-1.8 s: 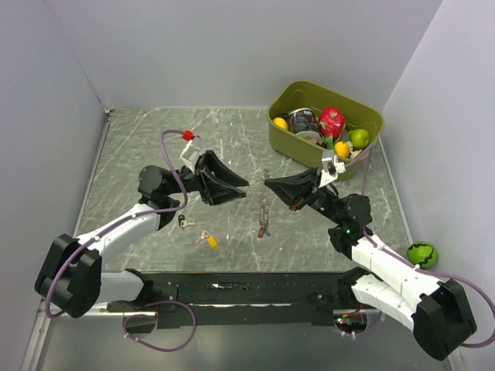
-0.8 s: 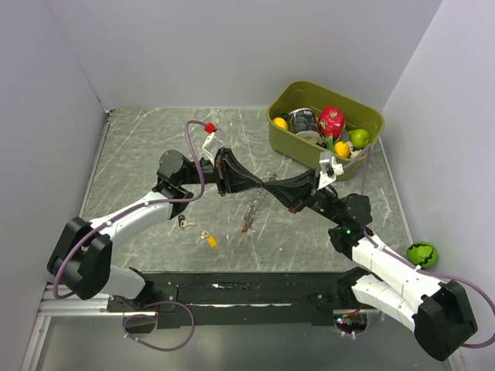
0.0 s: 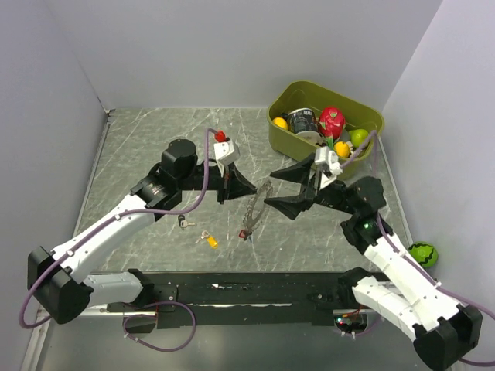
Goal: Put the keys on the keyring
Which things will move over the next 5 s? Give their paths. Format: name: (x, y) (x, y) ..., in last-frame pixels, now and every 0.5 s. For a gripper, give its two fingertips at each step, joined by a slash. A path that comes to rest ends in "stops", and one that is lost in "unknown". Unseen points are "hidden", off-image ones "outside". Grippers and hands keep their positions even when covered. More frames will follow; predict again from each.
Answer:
large metal keyring disc: (257, 206) (254, 211) (252, 219) (253, 216) (254, 213) (258, 210) (258, 210) (251, 206) (256, 205) (258, 211) (257, 214)
robot's left gripper: (256, 190)/(256, 190) (254, 199)/(254, 199) (255, 201)/(255, 201) (255, 199)/(255, 199) (243, 179)/(249, 195) (246, 189)/(248, 200) (252, 191)/(253, 200) (256, 193)/(256, 193) (255, 188)/(255, 188) (257, 197)/(257, 197) (257, 200)/(257, 200)
robot's right gripper: (264, 198)/(270, 173) (260, 201)/(261, 188) (258, 200)/(258, 192) (256, 198)/(256, 198) (258, 194)/(258, 194) (261, 193)/(261, 193) (260, 192)/(260, 192) (259, 190)/(259, 190) (260, 197)/(262, 178) (259, 196)/(262, 179) (260, 199)/(261, 189)

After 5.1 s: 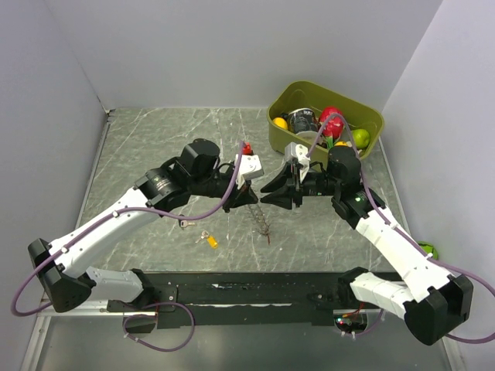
large metal keyring disc: (257, 214) (256, 212) (254, 216) (253, 211) (253, 207) (257, 205) (255, 203) (256, 204) (257, 201) (252, 198) (241, 208)
robot's left gripper: (257, 201)/(257, 201) (258, 200)/(258, 200) (258, 200)/(258, 200) (252, 186)/(258, 201) (237, 174)/(244, 189) (247, 184)/(248, 198) (253, 183)/(253, 192) (257, 186)/(257, 194) (258, 188)/(258, 188) (256, 185)/(256, 185) (241, 191)/(241, 191)
robot's right gripper: (260, 199)/(260, 190) (258, 197)/(258, 194) (259, 199)/(259, 196) (257, 196)/(257, 196) (256, 192)/(256, 192) (260, 185)/(260, 185) (260, 185)/(260, 185) (260, 186)/(260, 186) (260, 185)/(260, 185) (264, 198)/(265, 173) (266, 204)/(271, 173)

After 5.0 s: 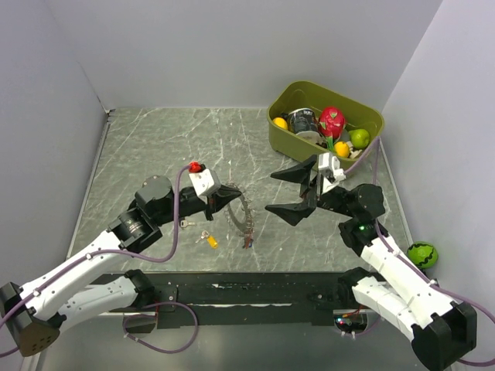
large metal keyring disc: (240, 209) (224, 198) (190, 179) (158, 156) (136, 156) (137, 158) (141, 158) (142, 159) (145, 161) (151, 163) (187, 171)
key with black tag: (185, 222) (185, 222) (185, 222) (185, 222) hidden hidden hidden hidden hidden (206, 215) (248, 190)
robot's left gripper: (240, 192)/(240, 192) (235, 187)/(235, 187) (203, 164)/(203, 164) (148, 141)/(148, 141) (127, 140)/(127, 140) (127, 141)/(127, 141) (129, 143)/(129, 143) (132, 144)/(132, 144) (133, 143)/(133, 143) (141, 146)/(141, 146) (179, 154)/(179, 154)
robot's right gripper: (265, 204)/(271, 174) (263, 207)/(270, 182) (244, 224)/(255, 205) (203, 227)/(217, 211) (179, 229)/(191, 218) (175, 231)/(184, 223) (179, 232)/(186, 226) (178, 228)/(179, 227) (192, 226)/(192, 226) (208, 208)/(208, 208) (251, 180)/(251, 180)

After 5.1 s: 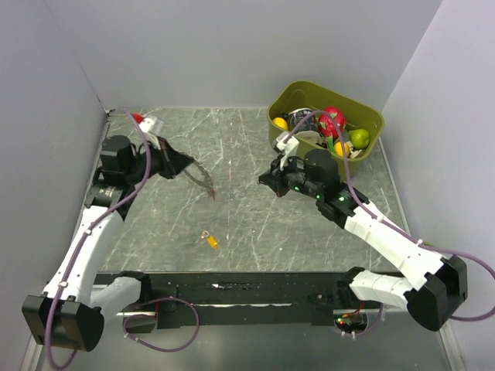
large metal keyring disc: (196, 174) (230, 201) (241, 212) stops
key with black tag: (260, 182) (254, 195) (252, 200) (249, 205) (248, 208) (247, 209) (245, 208) (244, 206) (246, 204) (246, 205) (244, 209)
robot's left gripper: (193, 159)/(193, 159) (236, 195)/(236, 195) (240, 202)/(240, 202) (240, 202)/(240, 202) (241, 203)/(241, 203) (241, 203)/(241, 203) (240, 203)/(240, 203) stops
robot's right gripper: (259, 177)/(259, 177) (255, 189)/(255, 189) (253, 198)/(253, 198) (247, 202)/(247, 202) (244, 202)/(244, 202) (244, 202)/(244, 202) (244, 201)/(244, 201) (244, 201)/(244, 201) (245, 199)/(245, 199) (249, 199)/(249, 199) (240, 203)/(240, 203)

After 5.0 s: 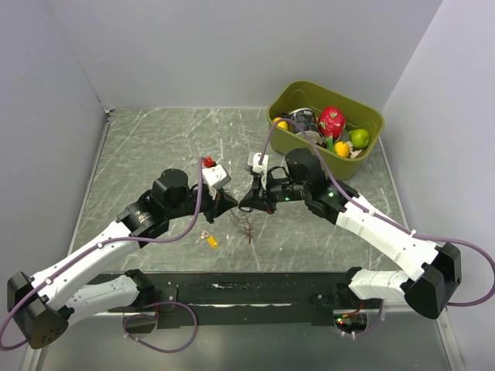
key with black tag: (244, 209) (244, 209) (243, 209) (242, 209) (240, 209) (241, 207) (241, 207) (241, 214) (242, 217) stops
robot's right gripper: (240, 203)/(240, 203) (241, 201)/(241, 201) (241, 199)/(241, 199) (241, 199)/(241, 199) (240, 199)/(240, 199) (242, 200)/(242, 200) (241, 200)/(241, 200) (242, 212)/(246, 192) (242, 213)/(243, 194) (240, 212)/(240, 202) (239, 208)/(239, 208)

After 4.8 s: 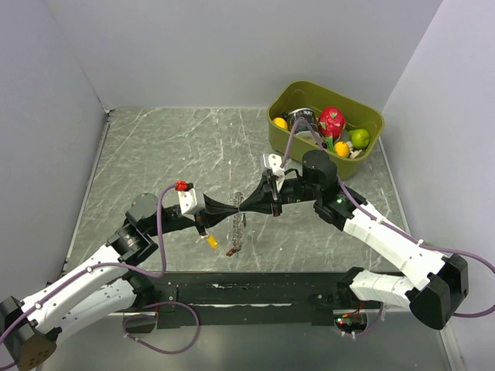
large metal keyring disc: (237, 220) (240, 220) (244, 222) (246, 223) (247, 222) (242, 223) (243, 221) (243, 221) (242, 221) (240, 223) (242, 230)
robot's left gripper: (237, 209)/(237, 209) (234, 200)/(237, 211) (241, 193)/(245, 208) (244, 204)/(246, 215) (247, 211)/(247, 211) (242, 212)/(242, 212) (243, 209)/(243, 209) (246, 210)/(246, 210) (243, 208)/(243, 208) (242, 208)/(242, 208) (241, 218)/(241, 218)
robot's right gripper: (239, 208)/(239, 208) (243, 209)/(243, 209) (248, 212)/(248, 212) (248, 212)/(248, 212) (248, 211)/(248, 211) (253, 210)/(255, 198) (251, 214)/(251, 199) (250, 211)/(250, 211) (249, 211)/(249, 211) (250, 219)/(249, 203) (254, 209)/(261, 185)

